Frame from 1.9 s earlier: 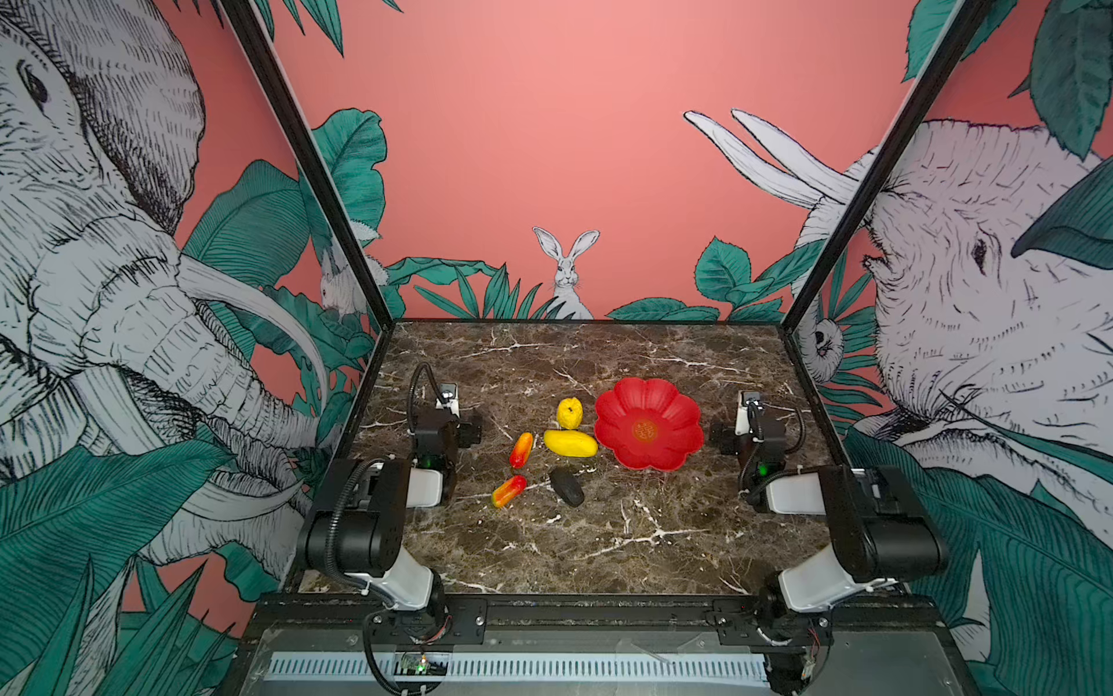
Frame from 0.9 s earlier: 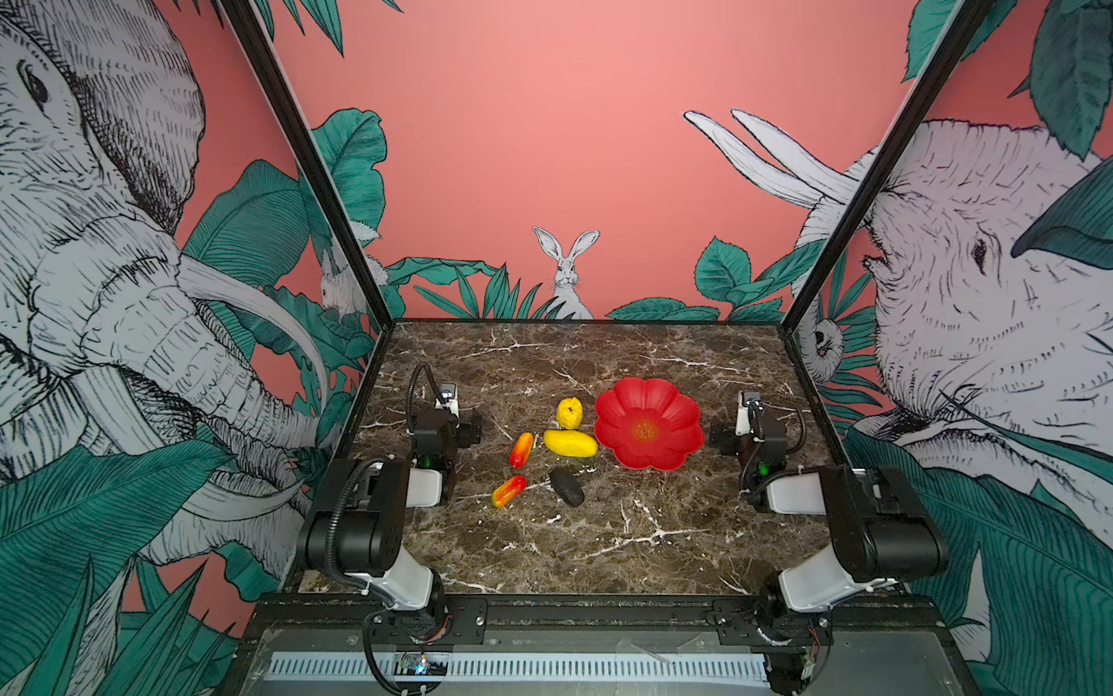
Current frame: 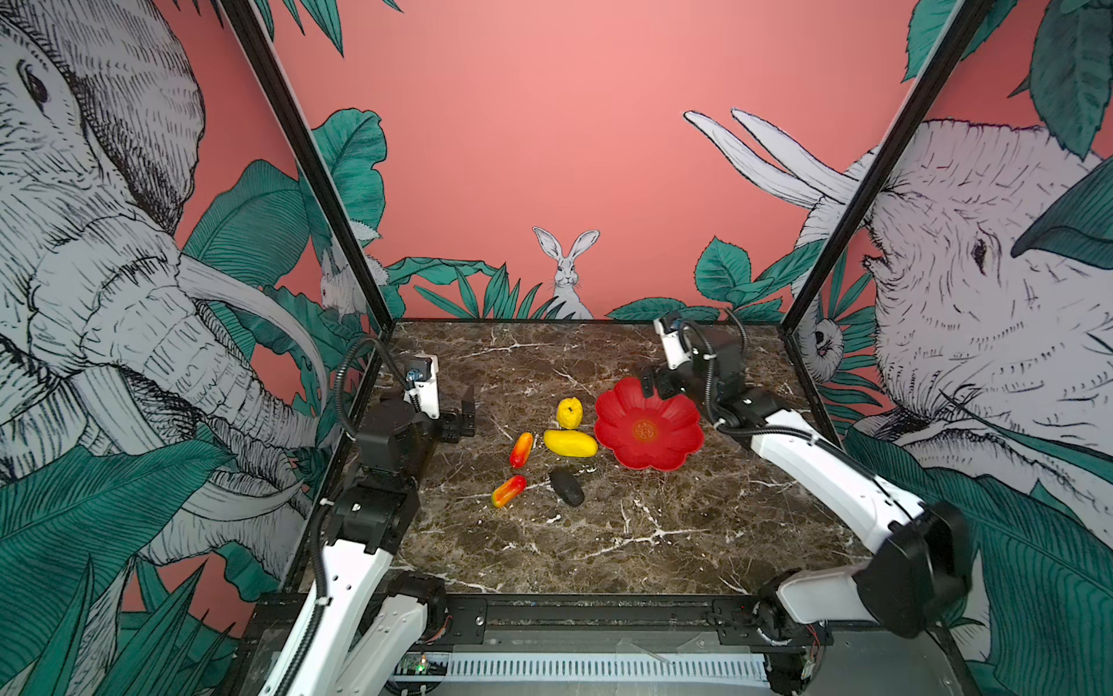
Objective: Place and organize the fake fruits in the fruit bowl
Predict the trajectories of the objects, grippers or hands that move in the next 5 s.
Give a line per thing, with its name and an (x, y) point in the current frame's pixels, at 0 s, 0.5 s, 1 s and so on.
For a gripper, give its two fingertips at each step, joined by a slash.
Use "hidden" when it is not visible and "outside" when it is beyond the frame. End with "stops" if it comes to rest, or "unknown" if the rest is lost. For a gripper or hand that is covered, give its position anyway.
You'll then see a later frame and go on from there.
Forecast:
yellow apple: (569, 412) (569, 412) (569, 412) (569, 412) (569, 412) (572, 397) (613, 383) (635, 400) (638, 404) (640, 404) hidden
left gripper: (417, 393)/(470, 391) (417, 444)/(473, 442) (419, 451)/(475, 447) (424, 449)/(478, 447) stops
right gripper: (637, 371)/(680, 364) (580, 387)/(609, 370) (557, 403)/(586, 390) (555, 414)/(583, 404) (558, 417)/(580, 405) (566, 399)/(584, 388) (607, 382)/(625, 373) (628, 402)/(645, 392) (631, 406)/(649, 395) (622, 410)/(651, 393) (569, 444)/(584, 418)

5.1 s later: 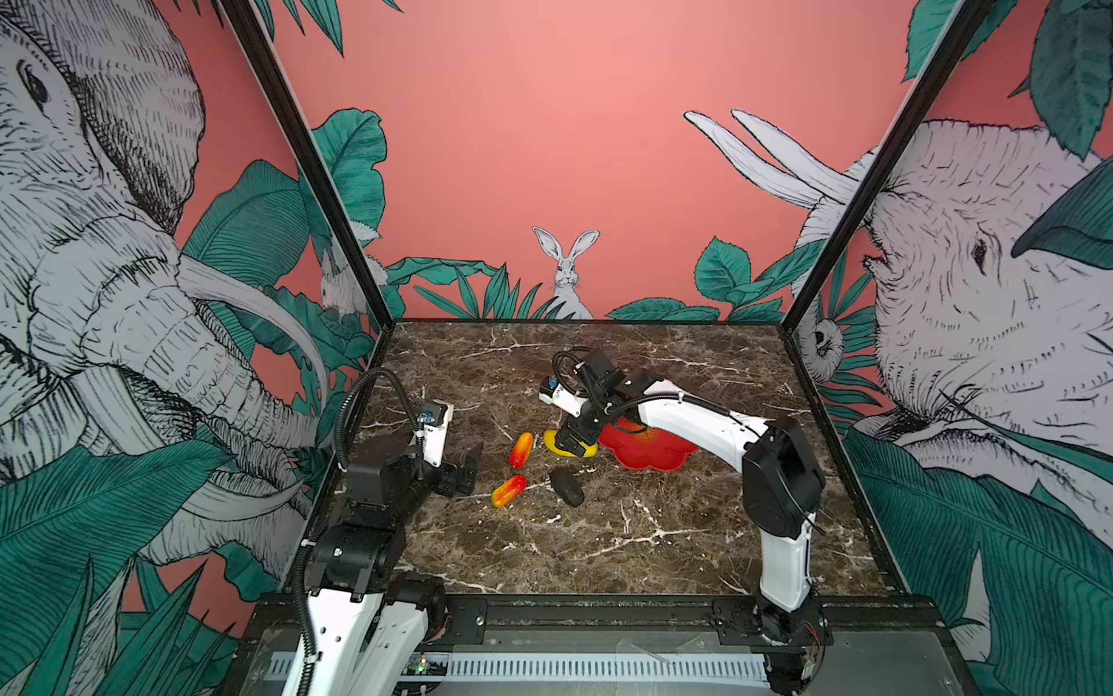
long yellow fruit: (570, 444) (570, 444) (569, 442) (589, 435) (654, 425) (674, 421) stops
right gripper: (562, 449)/(576, 421) (563, 456)/(576, 428) (565, 447)/(574, 432) (584, 441)/(597, 426) (645, 432)/(665, 420) (664, 428)/(687, 418) (661, 424)/(687, 414) (655, 413)/(693, 402) (610, 430)/(650, 412) (556, 488)/(587, 468) (554, 490)/(582, 475)

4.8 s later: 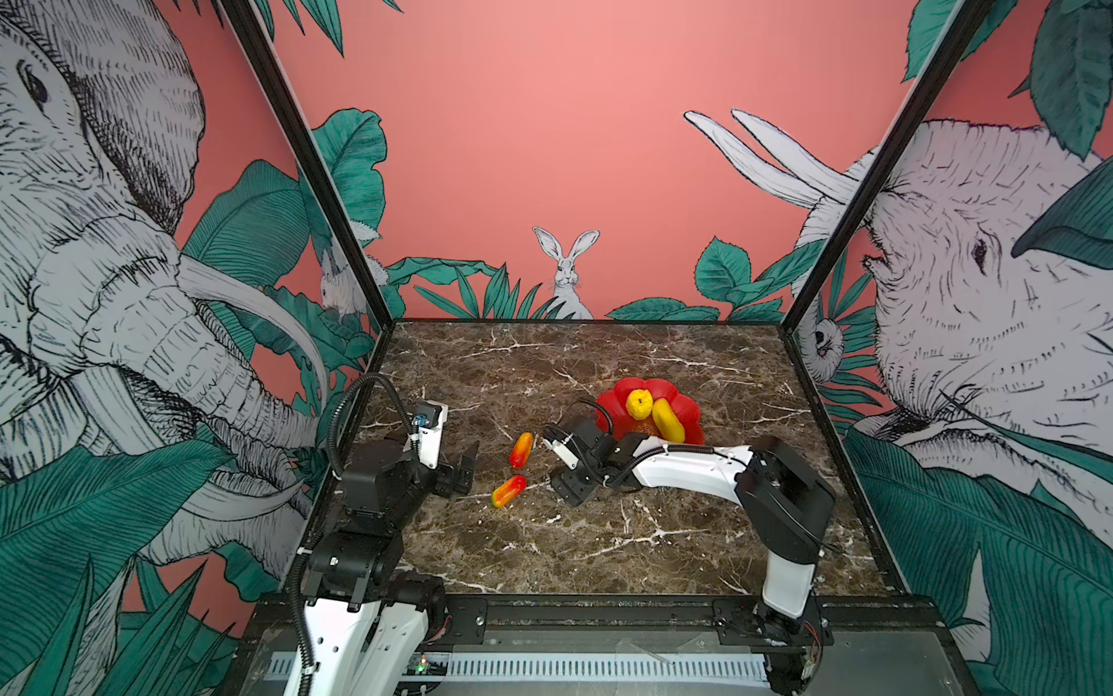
dark avocado: (567, 485) (567, 485) (582, 467) (623, 448) (646, 438) (648, 438) (651, 436) hidden hidden hidden hidden
right gripper: (553, 491)/(584, 473) (556, 489)/(578, 478) (570, 467)/(592, 456) (611, 450)/(634, 439) (634, 439)/(656, 429) (635, 442)/(660, 429) (631, 439)/(665, 423) (570, 449)/(608, 432) (519, 451)/(556, 441) (510, 452)/(540, 446) (519, 454)/(542, 449)

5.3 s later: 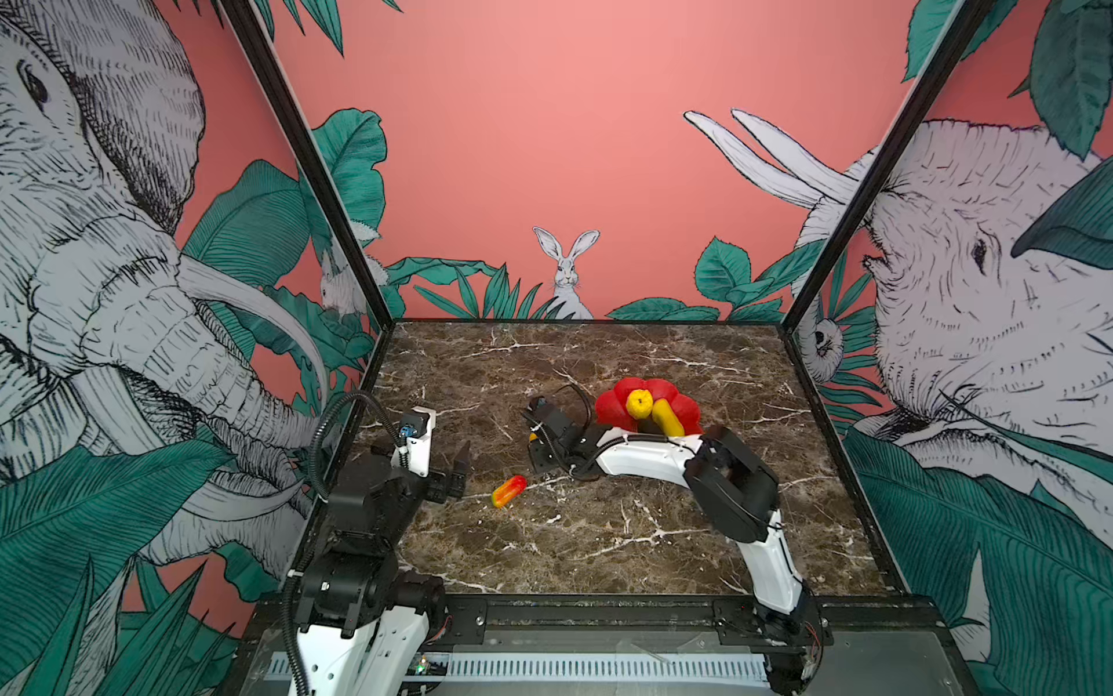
red-orange mango: (537, 449) (606, 429) (628, 435) (630, 437) (631, 438) (631, 438) (631, 438) (631, 438) (631, 438) hidden (631, 438)
red-orange mango: (510, 491) (510, 491) (510, 491) (510, 491) (510, 491) (510, 491) (510, 491) (509, 490) (515, 479) (555, 442) (600, 415)
right gripper: (529, 454)/(551, 449) (597, 434)/(618, 426) (618, 440)/(639, 430) (615, 441)/(643, 424) (603, 440)/(632, 417) (559, 469)/(571, 441) (517, 505)/(506, 473) (514, 500)/(507, 478) (521, 487)/(519, 469) (556, 450)/(567, 434) (594, 420)/(614, 410)

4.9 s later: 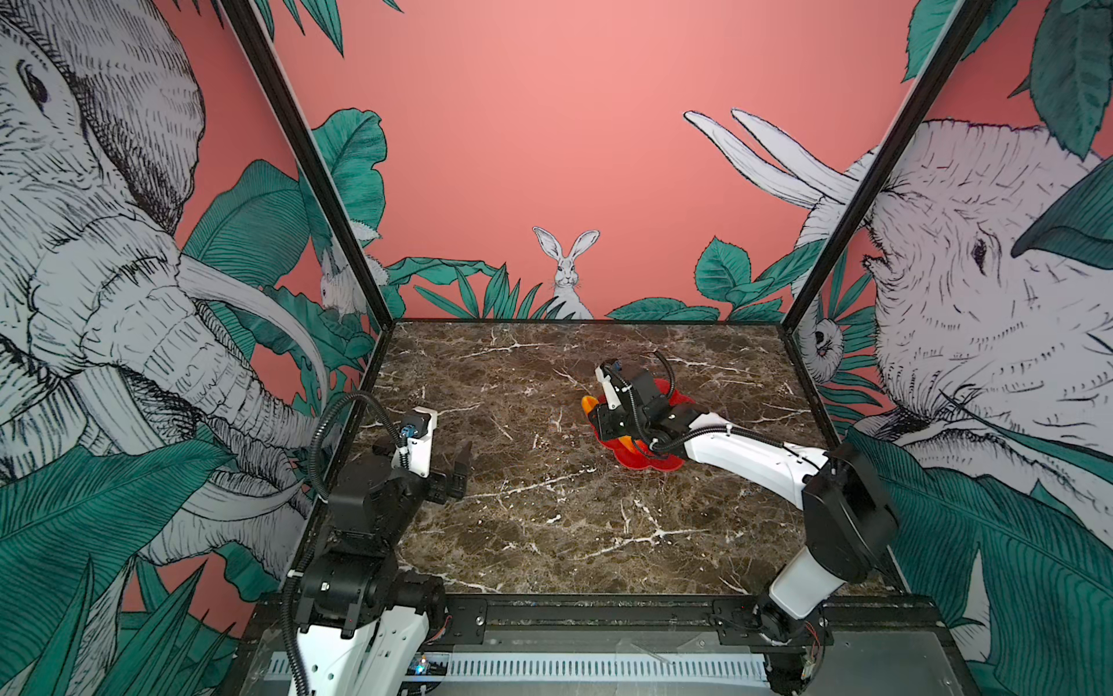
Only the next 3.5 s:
red-orange mango: (595, 414) (616, 417) stops
left gripper: (414, 444)/(471, 442) (414, 445)/(470, 444) (414, 445)/(470, 444) (414, 445)/(470, 444) (415, 416)/(466, 414) (431, 415)/(474, 415) stops
right gripper: (590, 419)/(609, 409) (606, 421)/(627, 414) (605, 423)/(633, 416) (592, 410)/(635, 403) (690, 433)/(737, 430) (728, 459)/(772, 459) (725, 430)/(767, 430) (722, 419)/(763, 419)

